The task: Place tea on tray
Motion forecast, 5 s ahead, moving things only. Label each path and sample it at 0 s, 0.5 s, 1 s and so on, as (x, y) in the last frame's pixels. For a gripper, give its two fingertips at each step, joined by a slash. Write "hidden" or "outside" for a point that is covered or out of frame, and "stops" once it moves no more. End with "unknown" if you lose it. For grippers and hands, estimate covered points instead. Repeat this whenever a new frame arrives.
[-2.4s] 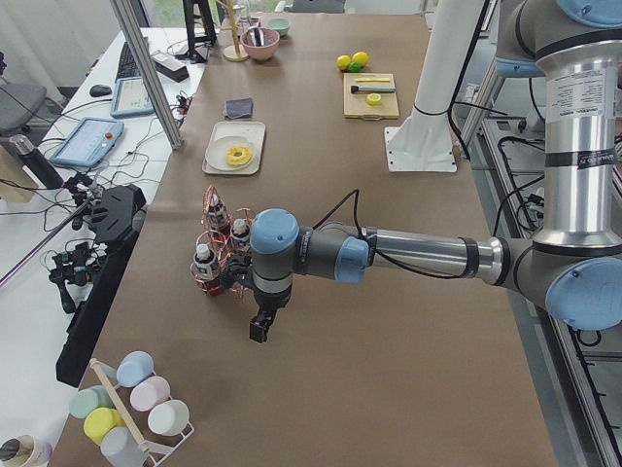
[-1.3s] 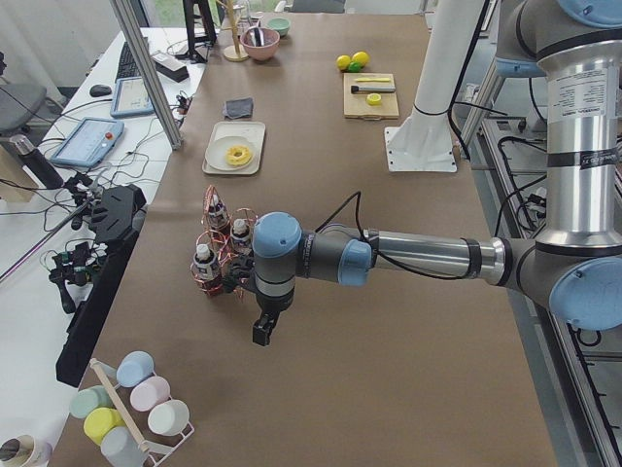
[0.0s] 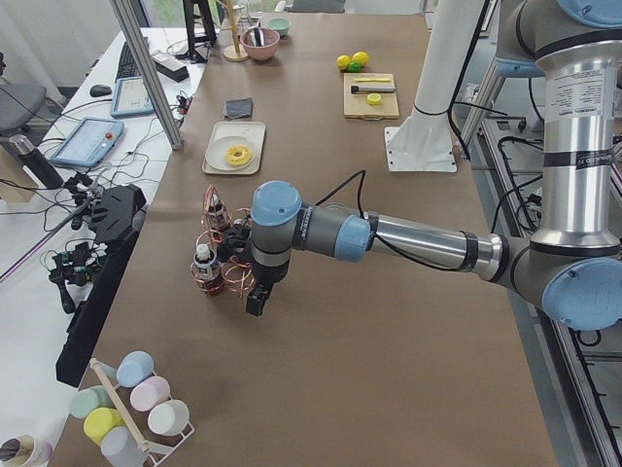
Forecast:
robot's left gripper: (258, 311)/(275, 281) (262, 270)/(277, 241) (266, 273)/(284, 247) (264, 251)/(272, 223) (254, 233)/(259, 206) (246, 234)/(254, 210) (242, 238)/(251, 214) (240, 237)/(247, 215) stops

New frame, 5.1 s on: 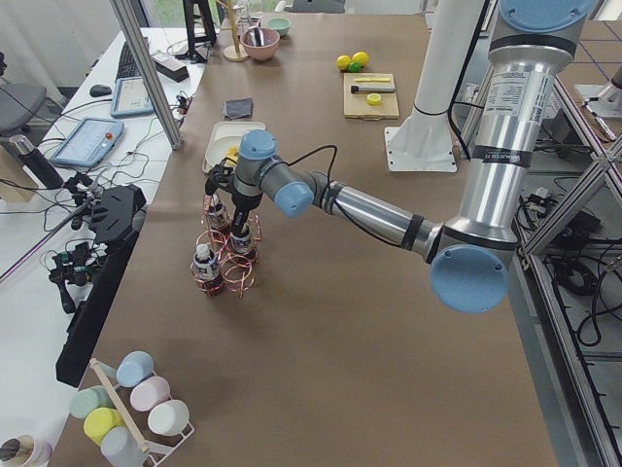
tea bottle with white cap: (243, 243) (242, 241) (238, 226) (231, 204) (240, 183) (264, 158) (285, 137) (303, 130) (322, 124) (324, 127) (326, 131)
tea bottle with white cap: (219, 219) (219, 219) (215, 219) (209, 220) stops
robot's left gripper: (237, 234)/(243, 218) (237, 230)/(241, 222) (230, 213)/(234, 204) (214, 186)/(218, 178) (230, 164)/(233, 156) (258, 138)/(260, 131) (279, 112)/(279, 106) (305, 103)/(305, 98) (319, 106)/(319, 101) (322, 109)/(322, 104) (323, 113)/(323, 108)

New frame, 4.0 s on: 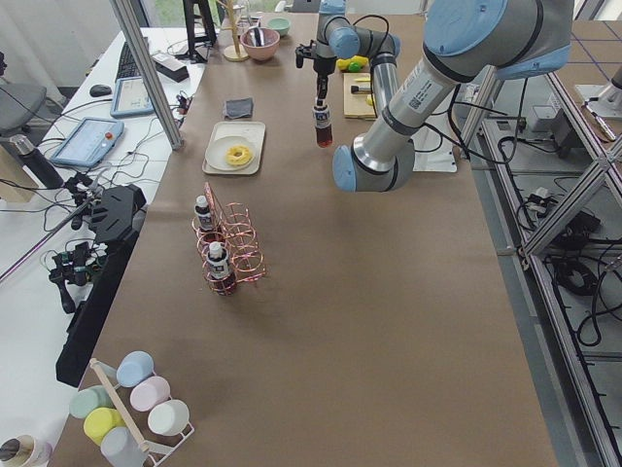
robot's left gripper: (320, 106)/(319, 101) (322, 109)/(322, 104) (323, 113)/(323, 108) (321, 110)/(321, 96) (307, 114)/(309, 99) (283, 142)/(289, 127) (280, 159)/(285, 142) (269, 190)/(279, 174) (249, 252)/(265, 230) (236, 284)/(255, 259) (233, 295)/(252, 268)
robot's right gripper: (306, 1)/outside (306, 1)/outside (306, 2)/outside (306, 1)/outside (305, 1)/outside outside outside (298, 2)/outside (292, 19)/(290, 11) (289, 42)/(288, 32) (297, 64)/(297, 53)

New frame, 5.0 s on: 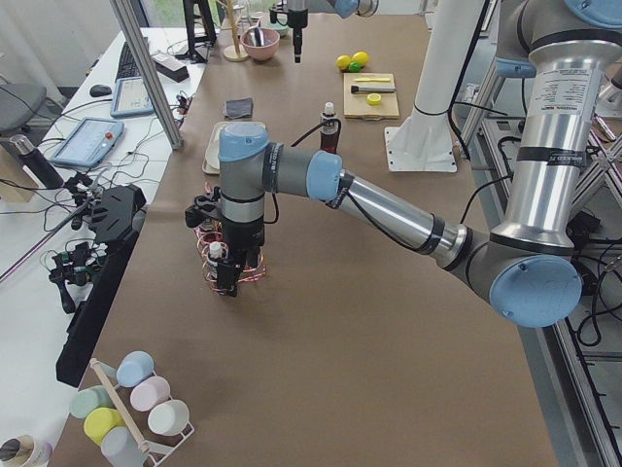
tea bottle with white cap: (328, 129) (328, 129) (328, 129) (328, 129) (328, 129) (328, 129) (328, 129) (328, 129) (325, 127) (316, 121) (297, 111)
robot's right gripper: (296, 63)/(296, 52) (311, 83)/(312, 72) (322, 101)/(322, 88) (323, 106)/(323, 93) (323, 108)/(323, 95) (326, 110)/(326, 98) (327, 111)/(326, 101) (325, 110)/(325, 104) (323, 108)/(323, 104) (316, 102)/(316, 97) (299, 89)/(299, 85)

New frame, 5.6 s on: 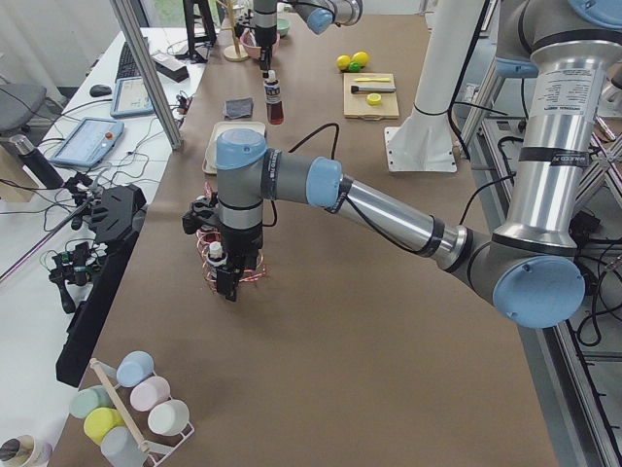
tea bottle with white cap: (273, 98) (250, 102) (244, 105) (240, 108) (236, 110) stops
robot's left gripper: (231, 299)/(250, 270) (228, 300)/(247, 272) (218, 310)/(239, 282) (217, 311)/(238, 283) (217, 311)/(238, 283) (215, 310)/(236, 282) (214, 309)/(235, 281) (216, 310)/(237, 282) (220, 316)/(240, 287) (226, 318)/(245, 288) (227, 319)/(246, 288)
robot's right gripper: (264, 78)/(265, 74) (241, 82)/(243, 78) (232, 85)/(234, 81) (227, 89)/(229, 85) (227, 91)/(229, 87) (226, 92)/(230, 82) (235, 77)/(240, 65) (271, 52)/(275, 38) (289, 26)/(288, 12) (294, 7)/outside outside

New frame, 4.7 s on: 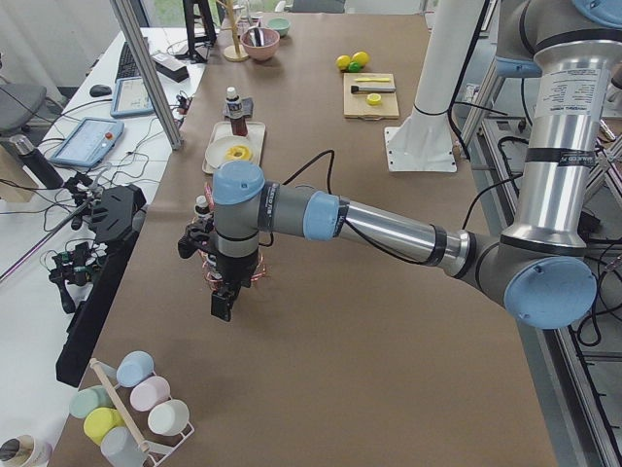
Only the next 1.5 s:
robot's left gripper: (226, 318)/(245, 288) (228, 318)/(247, 287) (235, 323)/(252, 290) (265, 345)/(277, 310)
robot's right gripper: (299, 0)/outside outside outside outside

